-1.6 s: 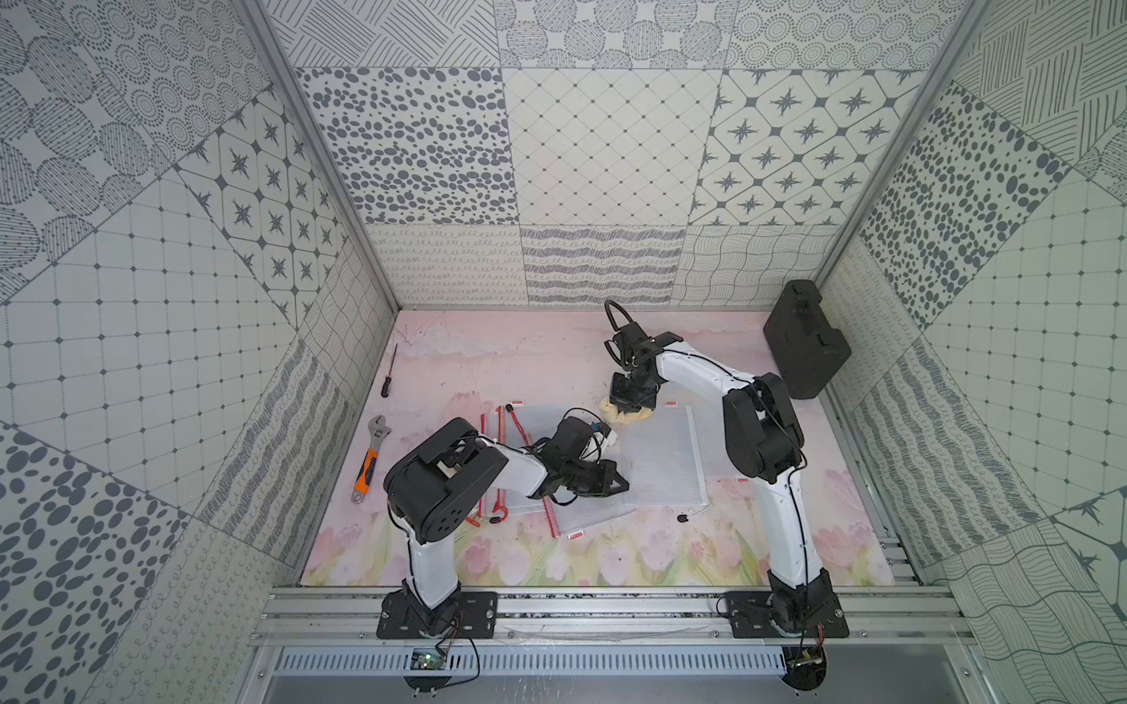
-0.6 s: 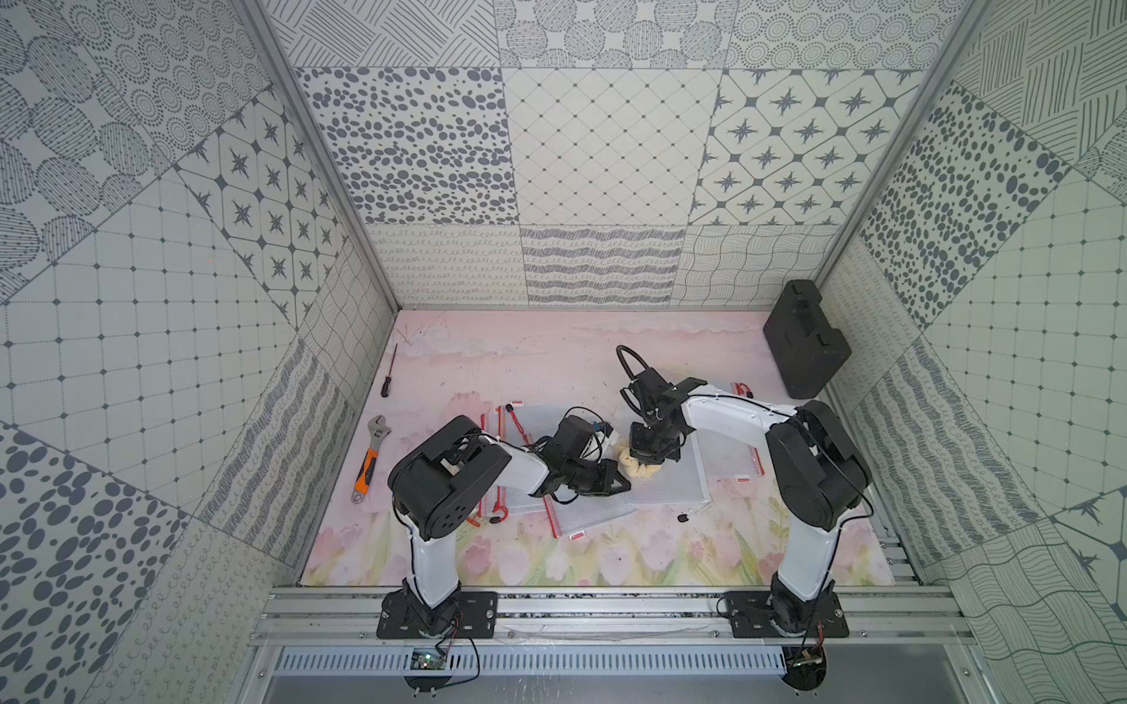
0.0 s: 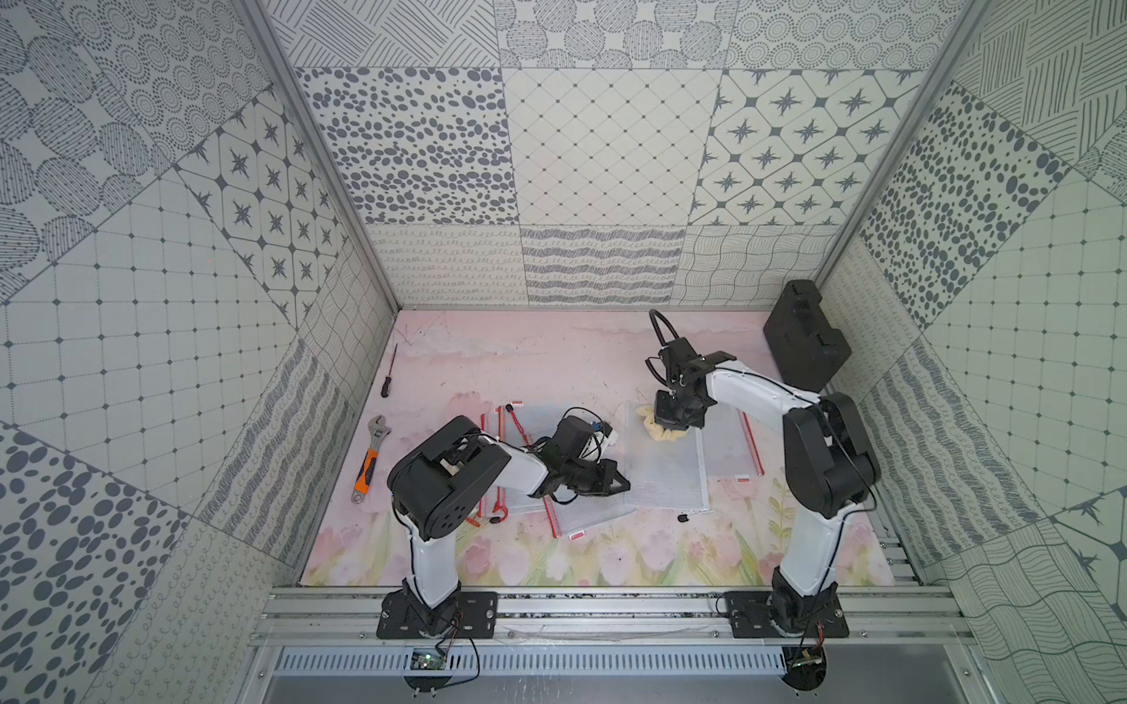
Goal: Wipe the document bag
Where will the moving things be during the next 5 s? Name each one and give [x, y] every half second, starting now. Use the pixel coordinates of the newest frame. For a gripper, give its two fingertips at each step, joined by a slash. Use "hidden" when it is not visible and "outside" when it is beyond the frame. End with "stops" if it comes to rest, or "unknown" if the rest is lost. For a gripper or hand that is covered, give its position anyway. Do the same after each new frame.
yellow cloth: [666, 424] [673, 420] [680, 416] [645, 452] [679, 461] [691, 460] [692, 458] [694, 456] [657, 463] [694, 448] [644, 471]
robot's right gripper: [663, 427]/[665, 428] [670, 465]/[672, 466] [682, 408]/[683, 408] [628, 463]/[630, 463] [689, 464]/[691, 465] [646, 461]/[648, 461] [660, 460]/[662, 460] [682, 460]/[684, 461] [647, 471]/[649, 472] [703, 449]/[705, 449] [630, 476]/[633, 476]

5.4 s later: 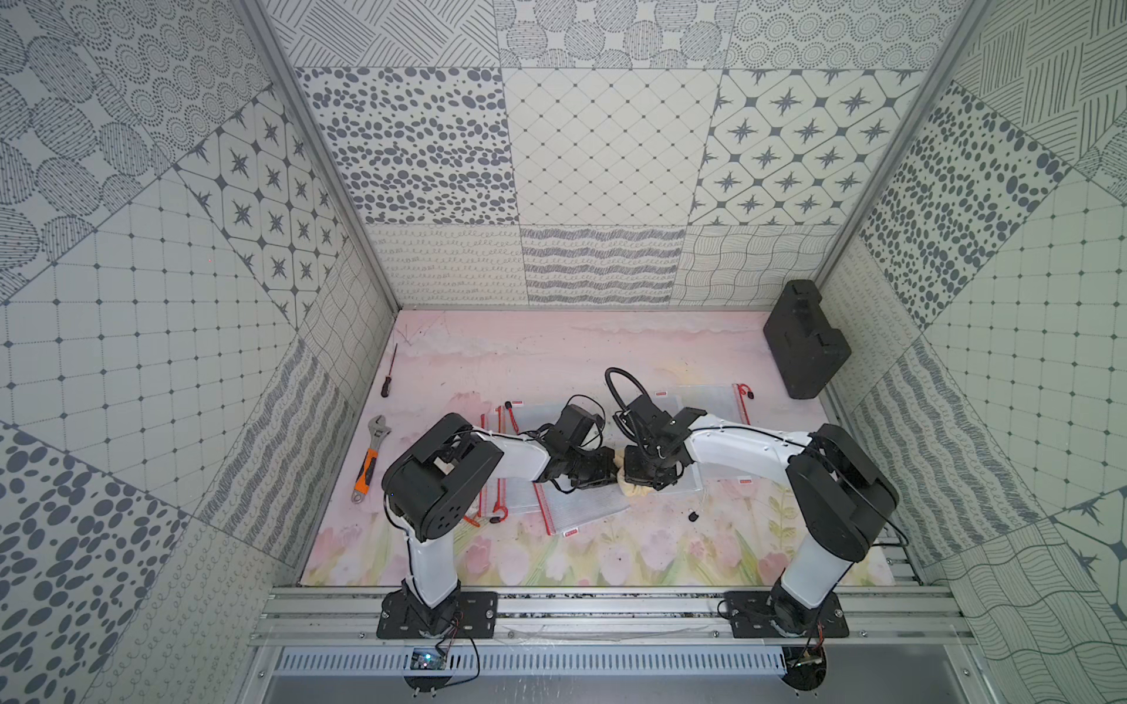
yellow cloth: [637, 475] [657, 475] [666, 472] [642, 468] [693, 473] [723, 467] [737, 455] [750, 443] [723, 441] [681, 441] [646, 448]
mesh document bag with white zipper: [655, 444] [653, 440] [655, 438] [652, 437] [652, 436] [668, 434] [690, 431] [713, 428] stops
robot's left gripper: [620, 480]/[620, 480] [617, 475]/[617, 475] [617, 474]/[617, 474] [619, 472]/[619, 472] [619, 472]/[619, 472] [639, 447]/[639, 447] [683, 422]/[683, 422] [672, 451]/[691, 455] [575, 433]/[610, 435] [513, 477]/[536, 472] [524, 481]/[542, 475]
robot's right gripper: [637, 481]/[639, 481] [668, 481]/[670, 482] [659, 481]/[661, 482] [642, 471]/[644, 472] [692, 477]/[694, 478] [727, 411]/[729, 412] [768, 430]/[770, 432] [766, 448]/[769, 449] [722, 454]/[724, 455] [664, 451]/[665, 451] [644, 456]/[646, 456]

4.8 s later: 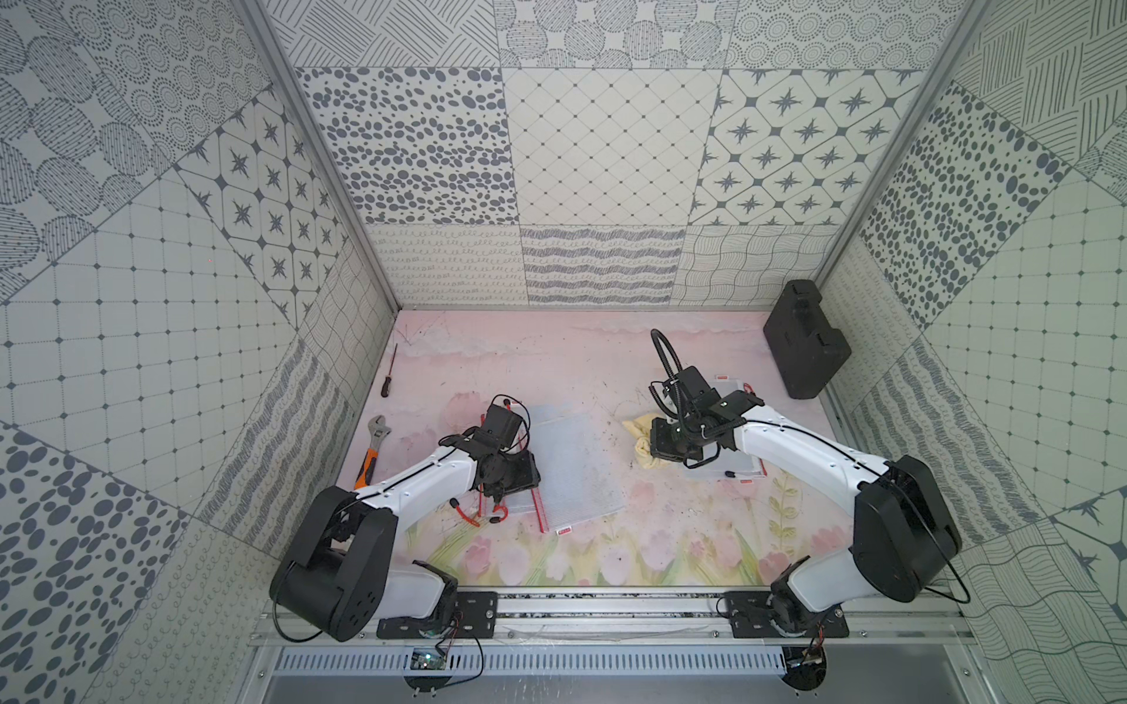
yellow cloth: [653, 442] [633, 459] [622, 463] [635, 451] [687, 410] [675, 438] [617, 458] [599, 430] [592, 419] [616, 425] [617, 426]
mesh document bag with red zipper: [569, 465] [573, 463] [577, 463] [594, 458] [640, 441] [634, 456] [622, 459] [620, 461] [620, 460] [617, 468] [618, 469]
robot's left gripper: [518, 484]/[539, 478] [531, 477]/[545, 473] [537, 475]/[541, 474] [552, 451]/[552, 451] [616, 433]/[616, 433] [594, 455]/[594, 455] [581, 463]/[581, 463] stops
robot's right gripper: [649, 452]/[651, 453] [629, 473]/[631, 473] [618, 474]/[620, 474] [626, 464]/[628, 464] [684, 424]/[686, 425] [673, 448]/[675, 448] [605, 477]/[607, 477] [594, 430]/[596, 430] [578, 433]/[579, 433] [599, 416]/[600, 416] [628, 432]/[630, 432]

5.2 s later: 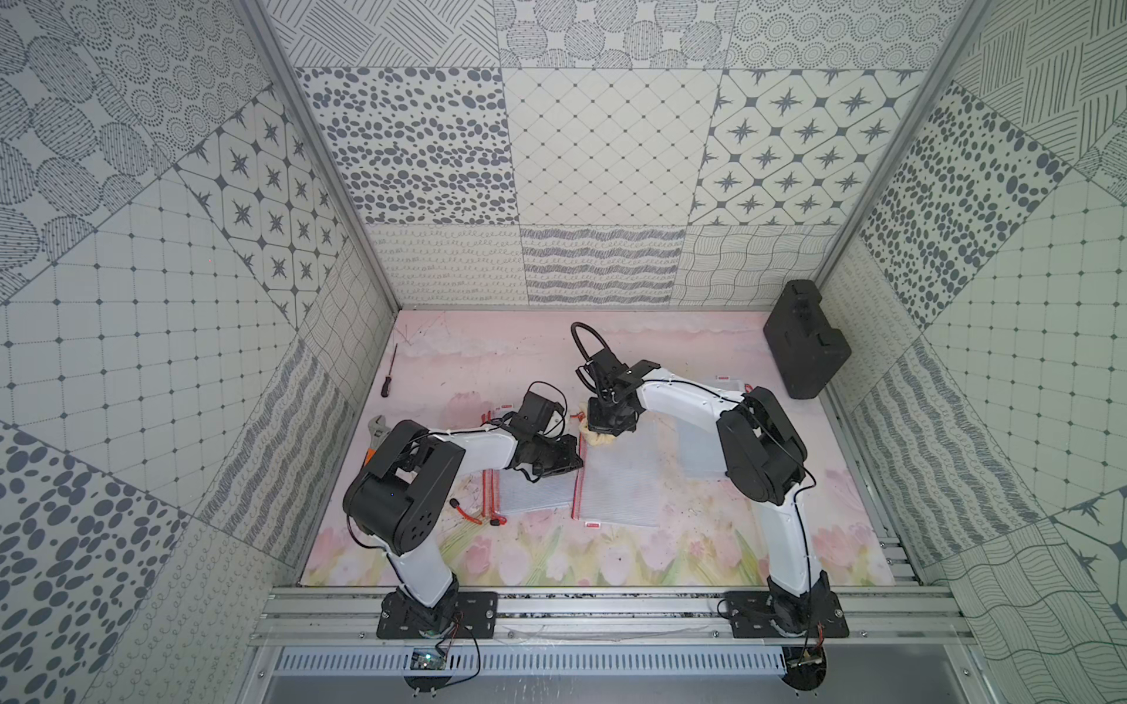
yellow cloth: [604, 428] [671, 438] [597, 444] [641, 451] [650, 452] [595, 466] [598, 476] [638, 480] [609, 491] [674, 488] [604, 482]
robot's right gripper: [599, 430]/[601, 430] [665, 443]/[667, 443] [594, 445]/[596, 445] [638, 453]/[640, 453] [642, 458]/[644, 458] [591, 469]/[593, 469] [647, 479]/[649, 479] [611, 491]/[613, 491] [605, 497]/[607, 497] [665, 499]/[666, 500] [599, 487]/[601, 488]

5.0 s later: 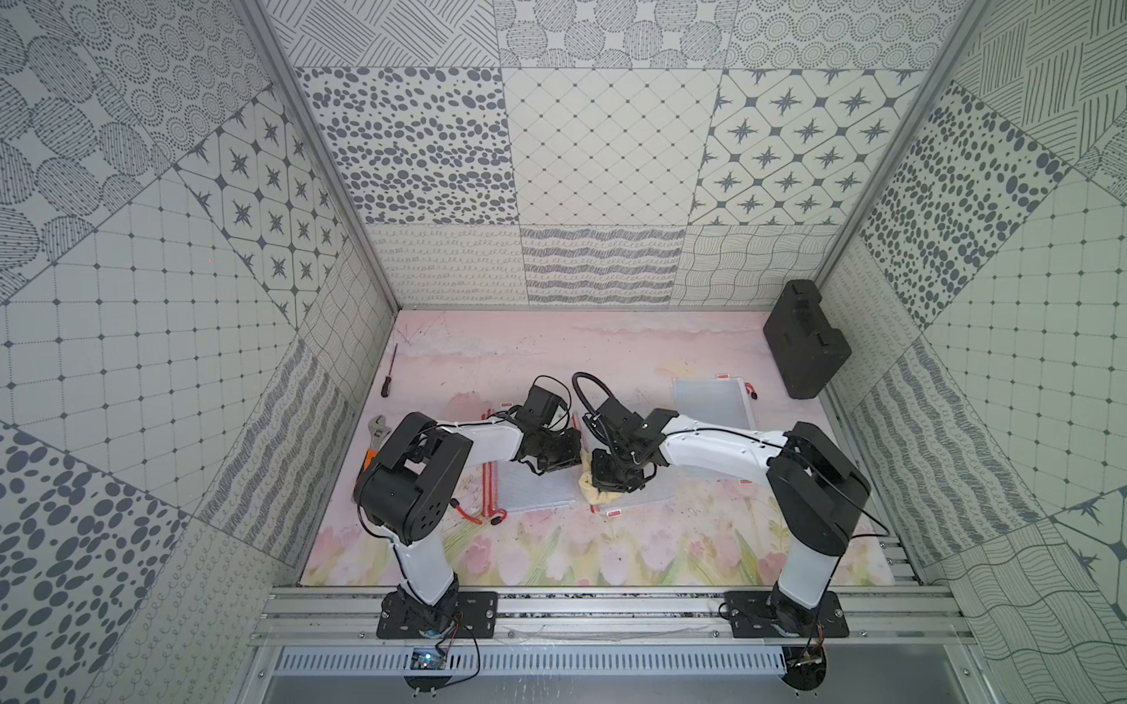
yellow cloth: [604, 482] [680, 472] [688, 463] [691, 470] [703, 479] [696, 472] [647, 466] [633, 466] stops
mesh document bag with red zipper: [625, 456] [611, 446] [554, 418] [540, 416] [574, 436] [591, 460] stops
robot's left gripper: [584, 461]/[584, 461] [578, 461]/[578, 461] [521, 408]/[521, 408] [494, 394]/[494, 394] [596, 430]/[597, 430] [605, 435]/[642, 446] [528, 451]/[559, 447] [557, 453]/[576, 449] [557, 452]/[576, 449] [560, 453]/[577, 452] [567, 458]/[579, 457]
robot's right gripper: [600, 487]/[602, 488] [683, 487]/[685, 488] [677, 469]/[679, 470] [680, 480]/[682, 481] [697, 488]/[699, 489] [700, 485]/[702, 486] [634, 476]/[636, 476] [626, 476]/[628, 477] stops

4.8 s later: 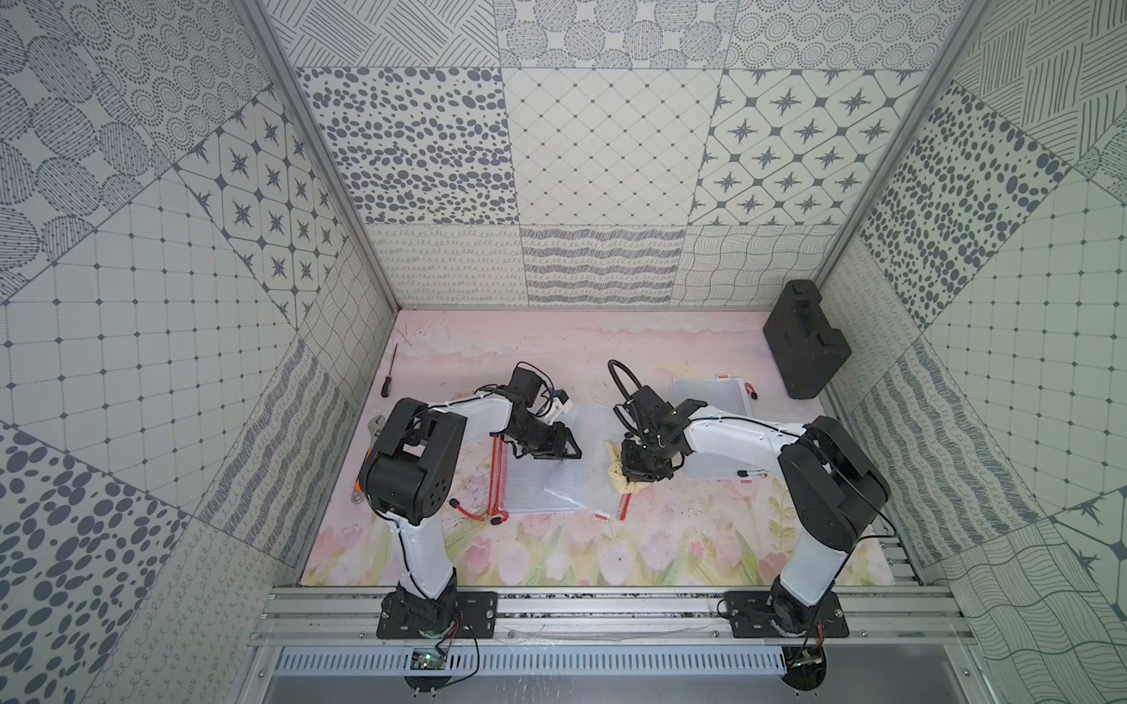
yellow cloth: [630, 468] [626, 470] [623, 470] [629, 466] [631, 468] [622, 463] [622, 436] [618, 423] [620, 427] [618, 433] [633, 442]
mesh document bag with red zipper: [593, 463] [593, 461] [592, 461] [597, 465] [613, 476] [628, 476] [638, 466] [641, 465] [642, 463] [643, 465] [644, 475]
robot's left gripper: [569, 458]/[581, 457] [574, 465]/[587, 463] [572, 454]/[581, 452] [572, 459]/[572, 459] [588, 480]/[589, 480] [598, 485]/[598, 485] [606, 484]/[606, 484] stops
robot's right gripper: [625, 480]/[627, 480] [623, 482]/[624, 482] [619, 482]/[621, 482] [619, 482]/[621, 482] [638, 447]/[640, 448] [613, 481]/[615, 481] [615, 439]/[617, 440] [607, 437]/[609, 438] [613, 418]/[615, 418] [607, 423]/[608, 423] [622, 436]/[624, 436]

